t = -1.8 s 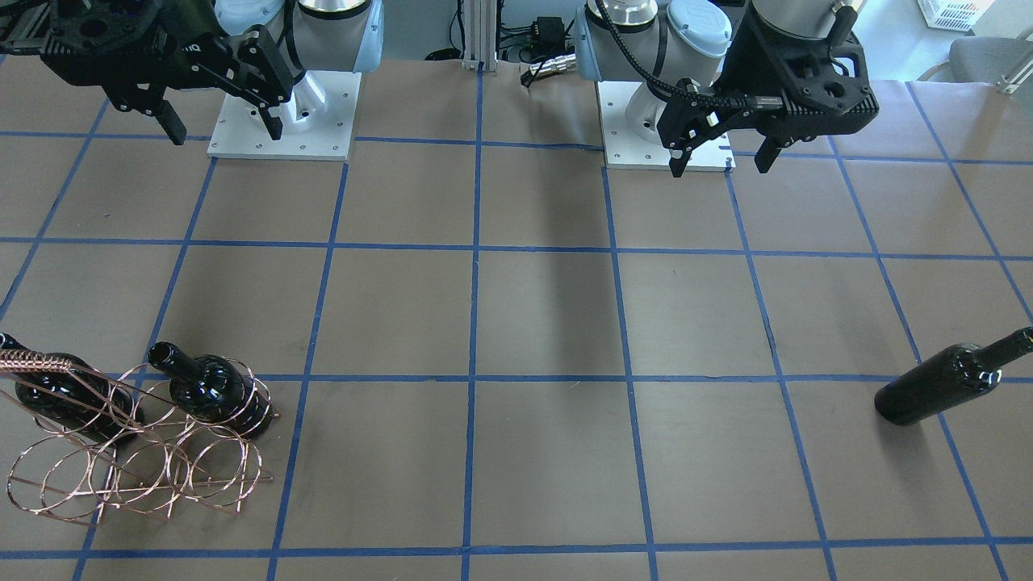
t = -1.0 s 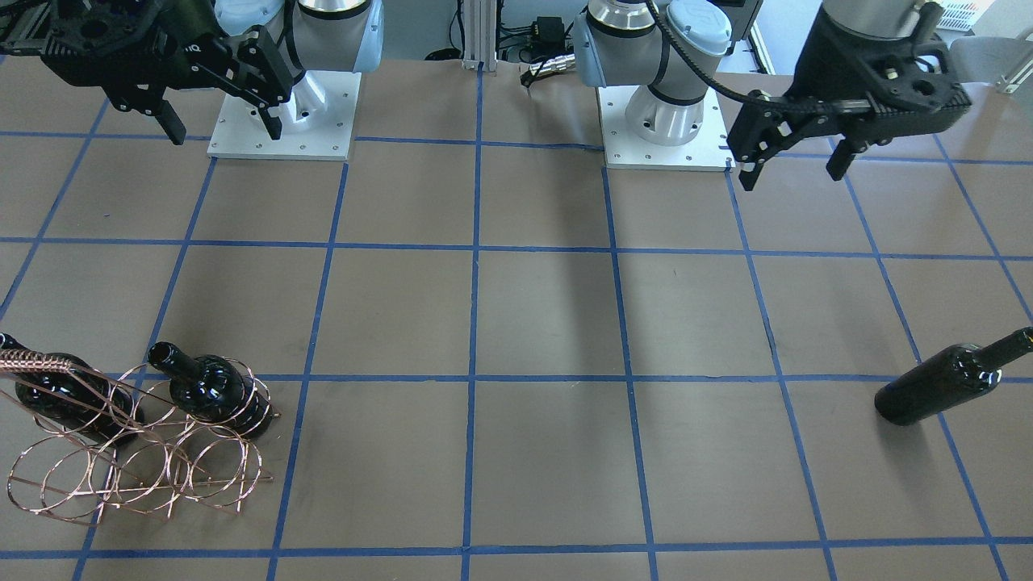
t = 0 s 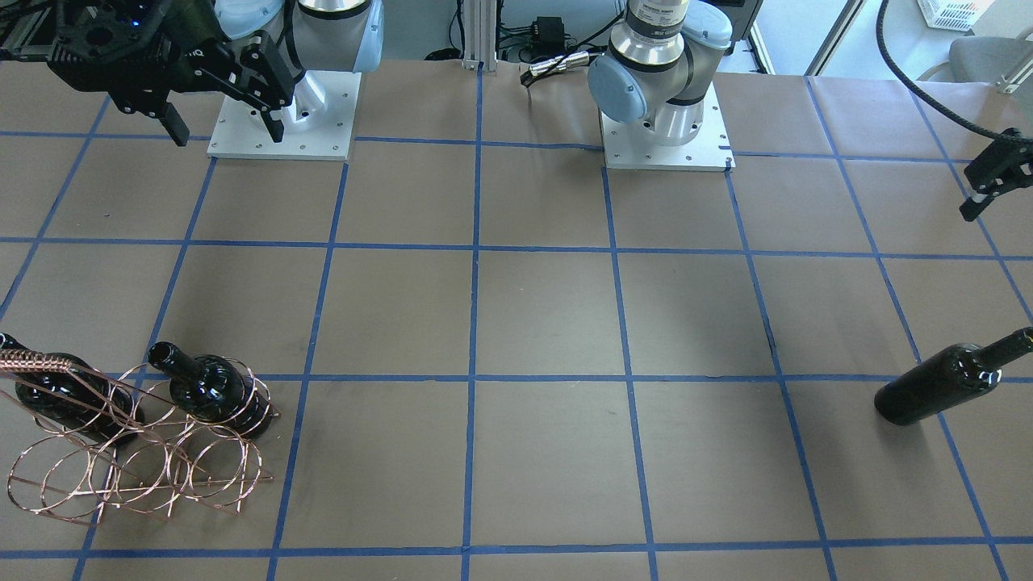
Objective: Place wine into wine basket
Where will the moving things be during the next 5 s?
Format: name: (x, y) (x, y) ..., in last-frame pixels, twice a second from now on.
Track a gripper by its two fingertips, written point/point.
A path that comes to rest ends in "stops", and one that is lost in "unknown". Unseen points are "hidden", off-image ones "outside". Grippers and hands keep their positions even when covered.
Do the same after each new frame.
robot's left gripper: outside/(996, 231) outside/(994, 303) outside/(998, 323) outside/(981, 329) (1024, 348)/(975, 337) (1012, 346)/(970, 337) (1014, 341)/(970, 333) (1013, 337)/(970, 329) (1011, 337)/(972, 329) (1004, 338)/(975, 332) (1000, 339)/(978, 334)

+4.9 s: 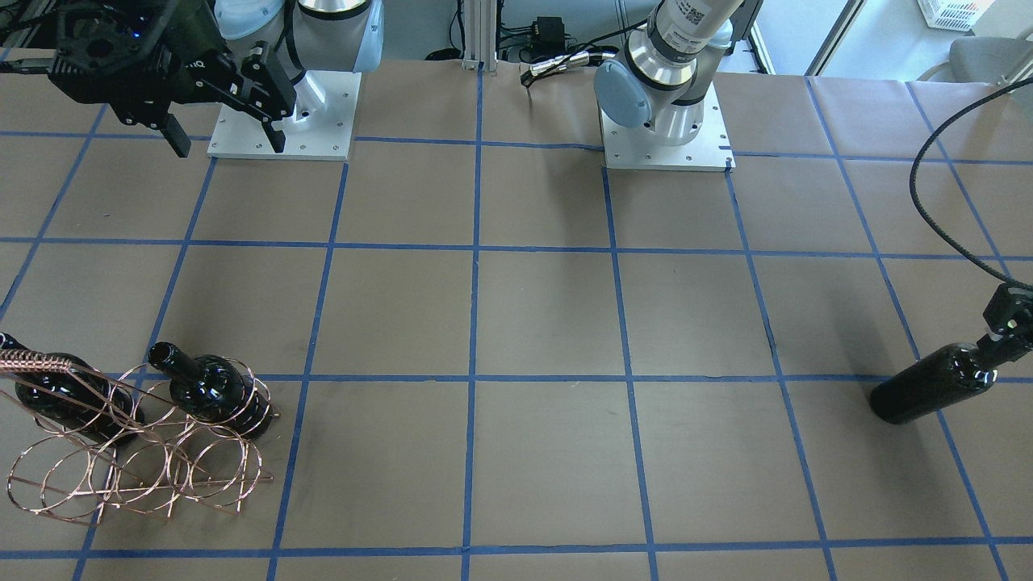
dark wine bottle: (941, 378) (947, 371) (953, 365) (904, 352) (801, 332) (707, 297) (614, 261) (575, 247) stops
robot's left gripper: (1000, 338)/(977, 334) (1001, 339)/(979, 335) (1017, 330)/(994, 326) (985, 317)/(959, 314) (840, 294)/(816, 295) (684, 246)/(661, 249) (608, 211)/(586, 213) (602, 209)/(580, 211) (602, 210)/(580, 212) (599, 203)/(578, 205) (585, 196)/(564, 198)

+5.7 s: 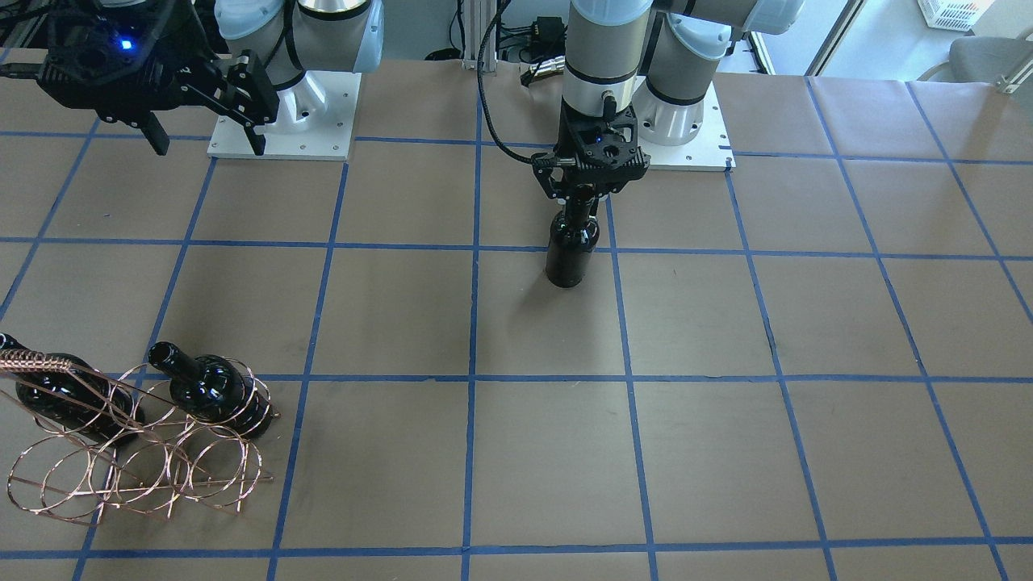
robot's left gripper: (595, 195)/(573, 197) (597, 194)/(576, 196) (599, 190)/(578, 193) (617, 191)/(574, 196) (658, 192)/(593, 200) (781, 181)/(705, 184) (903, 141)/(824, 142) (933, 123)/(857, 130) (929, 124)/(854, 132) stops
robot's right gripper: (260, 144)/(168, 143) (261, 147)/(171, 146) (262, 149)/(173, 147) (262, 150)/(173, 148) (262, 149)/(173, 147) (274, 144)/(185, 143) (387, 139)/(303, 139) (485, 137)/(406, 146) (548, 152)/(475, 156) (608, 174)/(541, 176) (617, 170)/(553, 172)

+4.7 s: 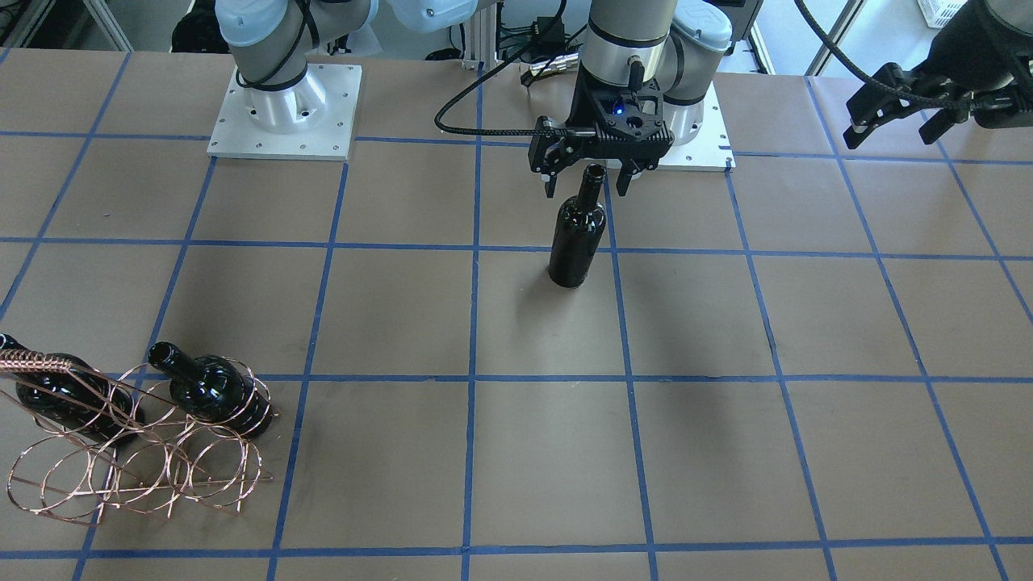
dark wine bottle: (578, 232) (578, 232) (578, 232) (578, 232) (578, 232) (580, 232) (583, 231) (585, 231) (555, 235) (515, 241) (475, 247)
robot's left gripper: (927, 128)/(853, 135) (923, 131)/(850, 137) (921, 132)/(848, 137) (921, 132)/(847, 137) (921, 132)/(847, 137) (920, 133)/(846, 137) (915, 134)/(841, 139) (864, 140)/(788, 151) (833, 140)/(756, 155) stops
robot's right gripper: (615, 174)/(549, 175) (616, 168)/(552, 170) (612, 168)/(556, 170) (613, 168)/(560, 171) (609, 171)/(569, 173) (605, 170)/(576, 172) (608, 167)/(576, 170) (606, 165)/(581, 167) (603, 163)/(582, 167) (550, 165)/(526, 169) (463, 183)/(437, 188)

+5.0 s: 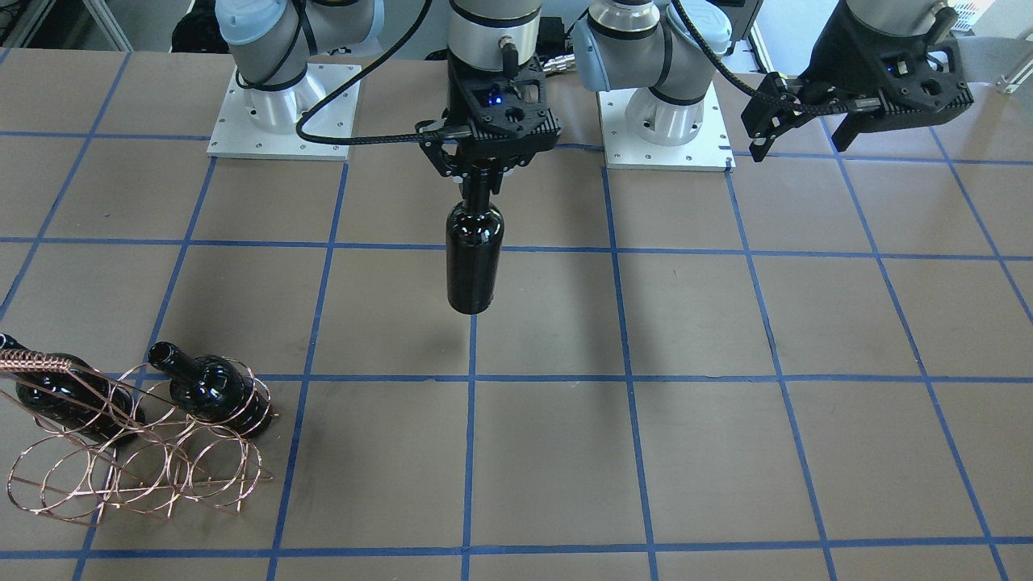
dark wine bottle: (475, 247) (346, 239) (217, 231) (140, 244) (117, 278) (94, 312) (93, 339) (100, 353) (106, 360) (112, 367) (119, 375)
robot's left gripper: (834, 140)/(756, 151) (804, 138)/(728, 152) (749, 135)/(675, 152) (742, 135)/(668, 152) (742, 134)/(667, 151) (740, 135)/(665, 151) (731, 135)/(657, 148) stops
robot's right gripper: (461, 183)/(435, 188) (325, 188)/(294, 195) (184, 172)/(148, 181) (91, 141)/(53, 152) (55, 186)/(17, 200) (52, 245)/(15, 258) (65, 275)/(29, 290) (68, 294)/(32, 308) (75, 304)/(40, 319) (82, 307)/(48, 322) (90, 315)/(58, 331)

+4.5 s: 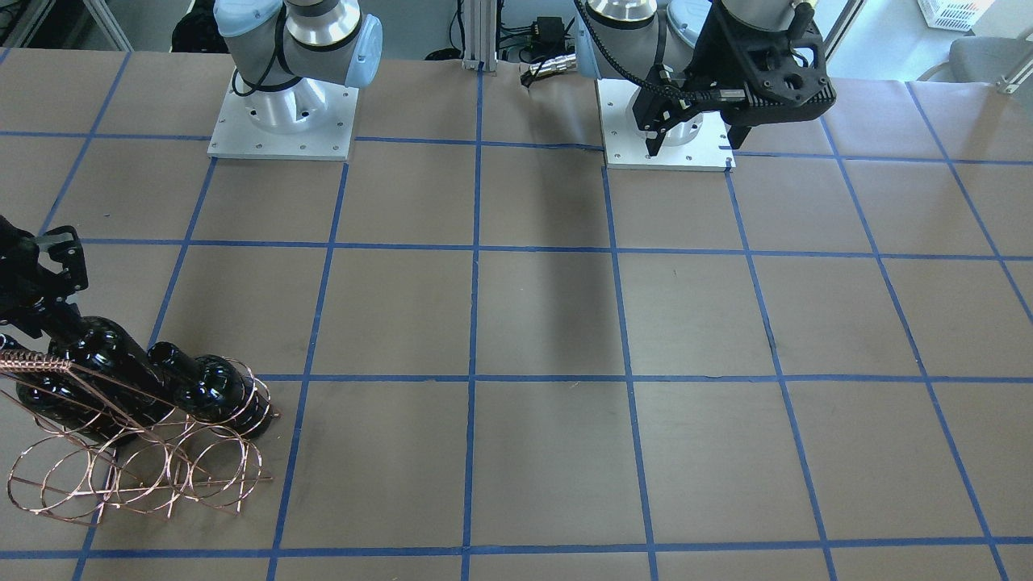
dark wine bottle: (111, 366) (118, 374) (124, 381) (129, 384) stops
robot's right gripper: (80, 306)/(47, 321) (89, 314)/(57, 330) (92, 327)/(60, 343) (102, 330)/(71, 346) (109, 333)/(80, 348) (119, 334)/(91, 349) (121, 331)/(92, 348) (122, 296)/(47, 334) (113, 207)/(8, 225) (132, 135)/(35, 121) (190, 124)/(99, 111)

